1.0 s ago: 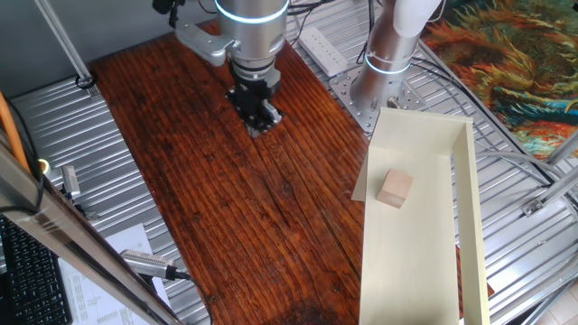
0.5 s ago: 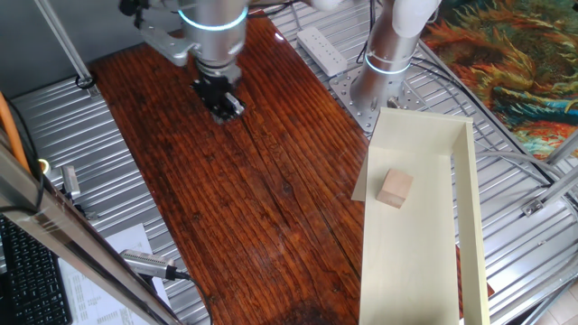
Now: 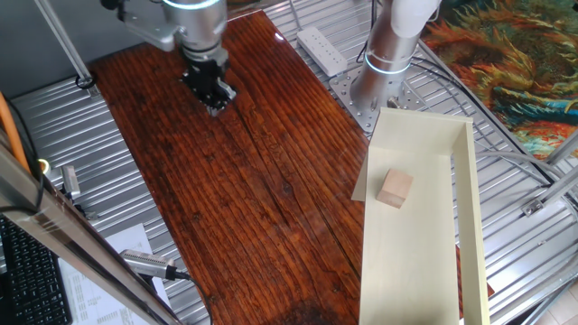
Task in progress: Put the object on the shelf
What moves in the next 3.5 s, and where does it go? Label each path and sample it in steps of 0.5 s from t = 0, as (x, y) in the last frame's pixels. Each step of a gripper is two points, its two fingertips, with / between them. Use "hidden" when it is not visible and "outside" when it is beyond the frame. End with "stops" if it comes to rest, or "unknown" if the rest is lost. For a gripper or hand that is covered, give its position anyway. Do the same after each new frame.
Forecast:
gripper: (213, 111)/(213, 111) (213, 111)/(213, 111) (208, 108)/(208, 108) (203, 103)/(203, 103) stops

